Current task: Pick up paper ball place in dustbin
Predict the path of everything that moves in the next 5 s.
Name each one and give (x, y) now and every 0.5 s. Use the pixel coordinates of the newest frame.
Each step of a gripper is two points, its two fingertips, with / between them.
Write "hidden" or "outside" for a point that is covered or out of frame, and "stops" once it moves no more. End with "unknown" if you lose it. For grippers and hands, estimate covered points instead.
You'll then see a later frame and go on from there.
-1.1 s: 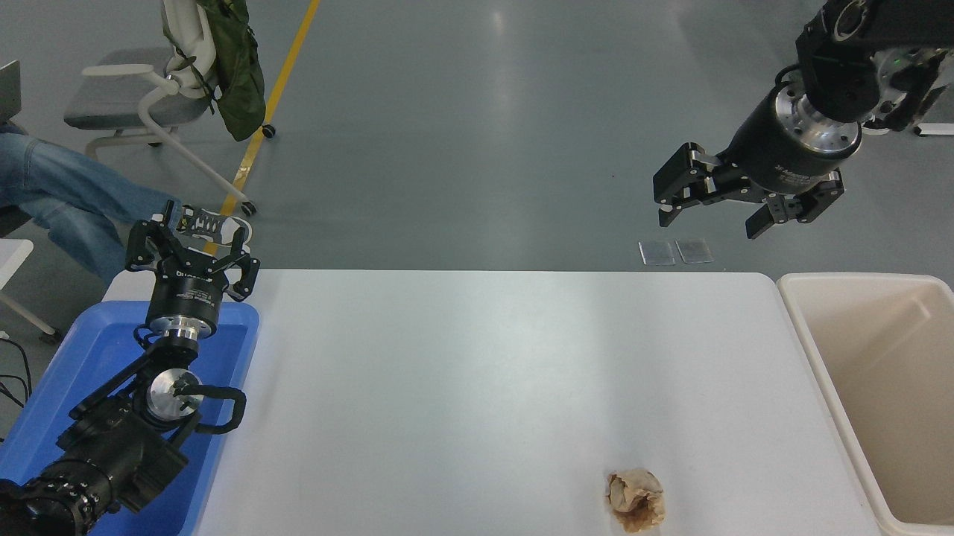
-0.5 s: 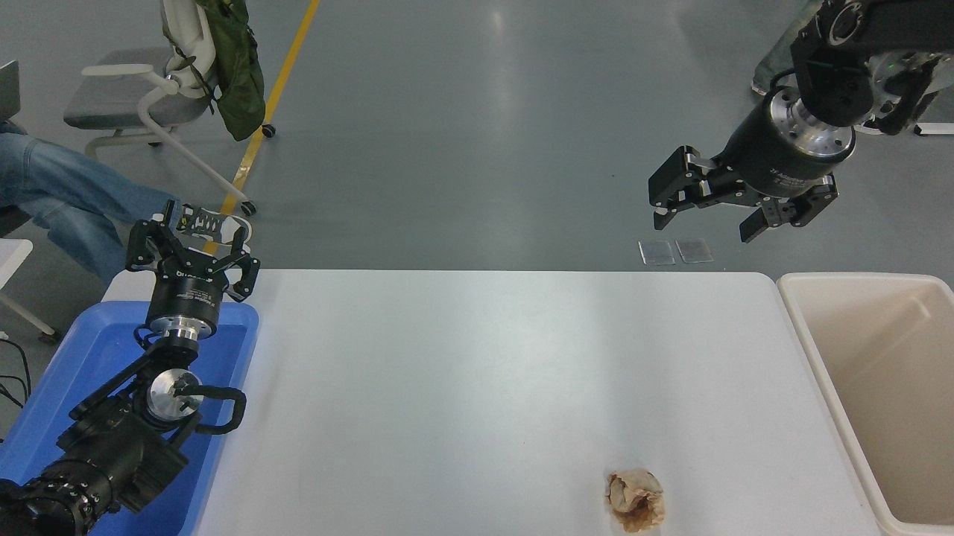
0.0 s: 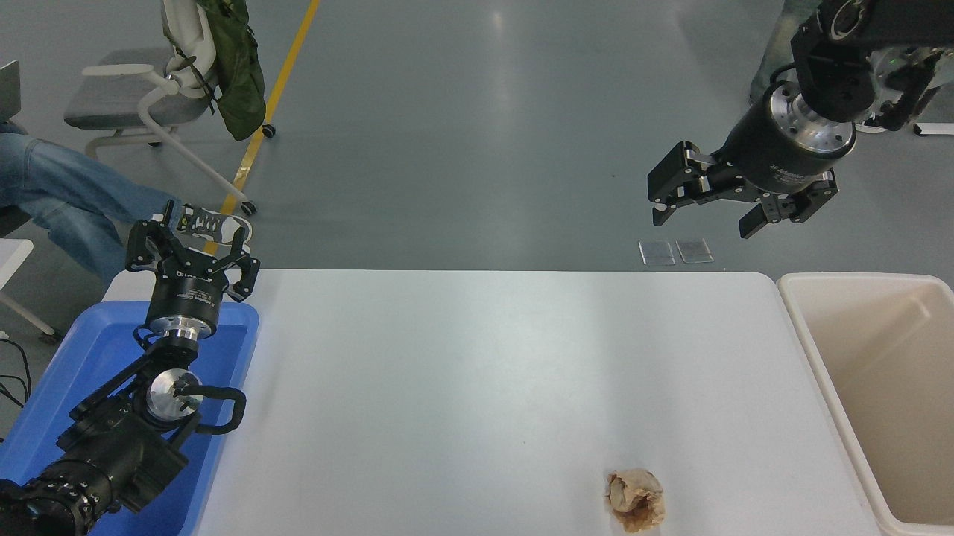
crumpled brown paper ball: (635, 500) (635, 500) (635, 500) (635, 500) (635, 500) (635, 500) (635, 500) (638, 503) (648, 491) (678, 447) (706, 330)
robot's right gripper: (664, 218)/(744, 230) (664, 234)/(743, 246) (646, 341)/(718, 355) (599, 421)/(662, 431) (616, 469)/(677, 465) (614, 484)/(674, 479) (614, 483)/(668, 482) (647, 491)/(647, 491) (659, 480)/(659, 480) (686, 436)/(686, 436) (721, 297)/(721, 297)

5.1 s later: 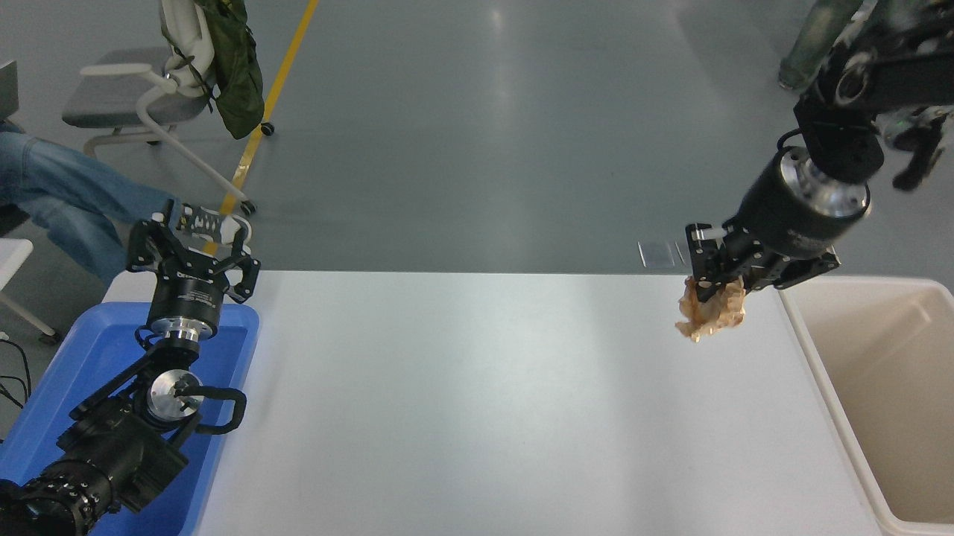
crumpled brown paper ball: (711, 307) (742, 240) (849, 251) (951, 320) hidden (942, 384) (943, 384) (950, 378) hidden hidden hidden
robot's right gripper: (730, 269)/(730, 269) (752, 226)/(752, 226) (881, 252)/(881, 252) outside outside outside outside outside outside (882, 293)/(950, 331) (753, 245)/(831, 265)

